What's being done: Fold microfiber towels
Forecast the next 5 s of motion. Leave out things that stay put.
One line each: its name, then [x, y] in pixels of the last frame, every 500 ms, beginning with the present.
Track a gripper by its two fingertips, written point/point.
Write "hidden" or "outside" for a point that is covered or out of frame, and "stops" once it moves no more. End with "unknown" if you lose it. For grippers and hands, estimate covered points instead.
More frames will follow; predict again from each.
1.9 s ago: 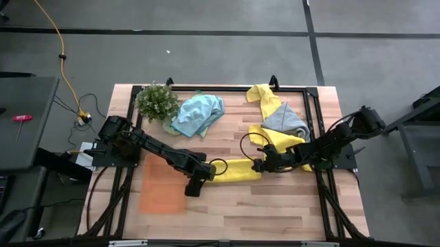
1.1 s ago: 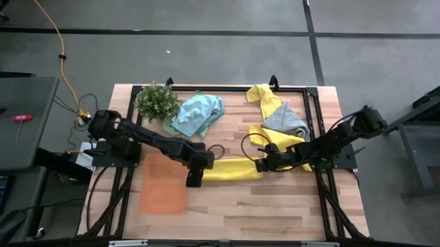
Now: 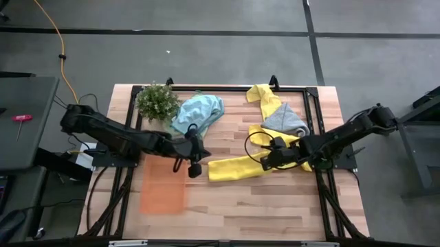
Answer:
yellow microfiber towel: [240, 168] [240, 166] [236, 165] [232, 165] [228, 164] stops
robot's left gripper: [210, 156]/[210, 156] [209, 172]/[209, 172] [209, 176]/[209, 176] [210, 169]/[210, 169] [210, 169]/[210, 169] [211, 169]/[211, 169] [211, 169]/[211, 169] [211, 169]/[211, 169] [211, 169]/[211, 169] [207, 165]/[207, 165] [218, 161]/[218, 161]
robot's right gripper: [266, 160]/[266, 160] [265, 157]/[265, 157] [262, 159]/[262, 159] [253, 160]/[253, 160] [236, 159]/[236, 159] [226, 158]/[226, 158] [219, 162]/[219, 162] [218, 163]/[218, 163] [216, 163]/[221, 163] [234, 161]/[238, 157] [239, 163]/[244, 158]

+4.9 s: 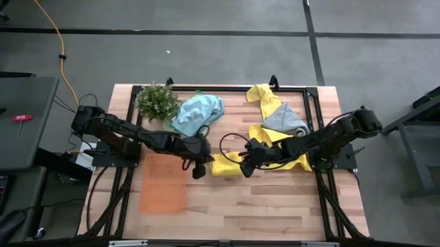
yellow microfiber towel: [227, 164] [227, 164] [227, 164] [226, 164] [226, 164] [226, 165] [230, 162] [230, 158] [232, 156] [234, 154] [229, 149]
translucent orange tray: [164, 183] [164, 183] [164, 183] [164, 183] [164, 183] [164, 183] [164, 183] [164, 183] [171, 183] [177, 183] [184, 181]
robot's left gripper: [216, 161]/[216, 161] [219, 168]/[219, 168] [214, 169]/[214, 169] [214, 169]/[214, 169] [214, 169]/[214, 169] [214, 169]/[214, 169] [199, 158]/[199, 158] [174, 159]/[174, 159] [183, 167]/[183, 167] [202, 168]/[202, 168] [205, 158]/[205, 158]
robot's right gripper: [239, 164]/[244, 159] [238, 163]/[242, 156] [239, 167]/[242, 160] [233, 159]/[235, 152] [231, 165]/[232, 158] [234, 167]/[235, 166] [241, 162]/[241, 162] [239, 158]/[239, 158] [237, 158]/[237, 158] [240, 158]/[240, 158] [242, 147]/[242, 147]

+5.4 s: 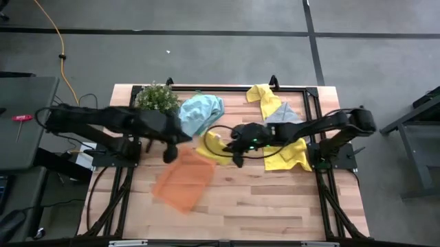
yellow microfiber towel: [214, 149] [184, 164] [193, 161] [194, 160] [197, 159] [199, 158] [199, 158] [197, 158] [193, 157] [188, 155] [185, 154]
translucent orange tray: [184, 180] [184, 180] [184, 180] [185, 178] [187, 176] [188, 174] [188, 174] [187, 174] [184, 172] [181, 170] [179, 169]
robot's left gripper: [192, 138]/[192, 138] [177, 123]/[177, 123] [179, 124]/[179, 124] [179, 124]/[179, 124] [179, 124]/[179, 124] [181, 131]/[181, 131] [195, 158]/[195, 158] [188, 149]/[188, 149] [177, 144]/[177, 144] [167, 149]/[167, 149] [170, 137]/[170, 137]
robot's right gripper: [221, 149]/[221, 149] [194, 163]/[194, 163] [202, 162]/[202, 162] [203, 161]/[204, 160] [204, 157]/[209, 151] [228, 152]/[232, 144] [241, 154]/[245, 148] [240, 154]/[245, 148] stops

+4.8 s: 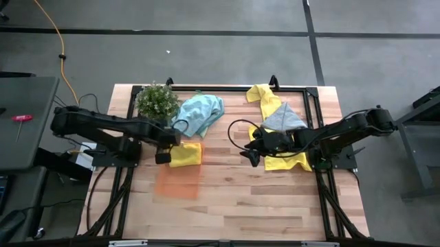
second yellow microfiber towel: [281, 148] [281, 148] [280, 152] [279, 155] [262, 163] [252, 168] [251, 168] [250, 169] [249, 169] [247, 170] [245, 171]
robot's left gripper: [169, 143]/[169, 143] [185, 133]/[185, 133] [195, 134]/[195, 134] [196, 136]/[196, 136] [204, 141]/[204, 141] [230, 163]/[230, 164] [243, 161]/[241, 169] [243, 162]/[241, 169] [241, 167]/[241, 167] [229, 169]/[229, 169] [223, 173]/[223, 173]
robot's right gripper: [240, 153]/[244, 147] [257, 160]/[261, 151] [265, 171]/[270, 163] [266, 170]/[267, 169] [244, 167]/[244, 166] [244, 169]/[244, 169] [245, 170]/[245, 170] [243, 171]/[243, 171] [243, 170]/[243, 170] [263, 176]/[264, 170] [280, 199]/[281, 190]

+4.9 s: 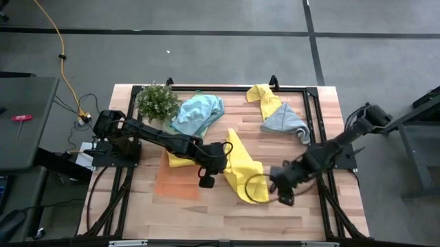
second yellow microfiber towel: [245, 171] [244, 171] [244, 171] [243, 166] [240, 145] [240, 109] [247, 116] [241, 148] [247, 171] [248, 171] [247, 167]
robot's left gripper: [223, 173]/[223, 173] [223, 173]/[223, 173] [223, 173]/[223, 173] [223, 170]/[223, 170] [221, 125]/[221, 125] [216, 82]/[216, 82] [222, 106]/[222, 106] [219, 163]/[219, 163] [219, 189]/[219, 189] [222, 174]/[222, 174] [222, 158]/[222, 158]
robot's right gripper: [279, 196]/[280, 187] [274, 204]/[273, 194] [267, 207]/[265, 197] [268, 199]/[268, 199] [276, 159]/[276, 159] [286, 106]/[286, 106] [290, 117]/[290, 117] [285, 168]/[285, 168] [290, 210]/[290, 210] [283, 180]/[283, 180] [280, 163]/[280, 163]

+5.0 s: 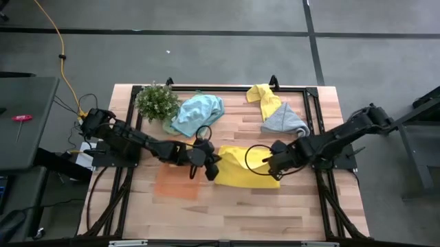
robot's left gripper: [222, 158]/[222, 158] [221, 175]/[221, 175] [219, 184]/[219, 184] [221, 168]/[221, 168] [219, 163]/[219, 163] [219, 161]/[219, 161] [219, 161]/[219, 161] [221, 161]/[221, 161] [222, 160]/[222, 160] [222, 153]/[224, 155] [222, 144]/[226, 150]
robot's right gripper: [280, 163]/[280, 163] [283, 180]/[283, 180] [289, 197]/[289, 197] [283, 170]/[283, 170] [281, 168]/[281, 168] [281, 168]/[281, 168] [281, 166]/[281, 166] [279, 163]/[279, 163] [278, 161]/[278, 161] [278, 159]/[281, 158] [279, 156]/[288, 150]

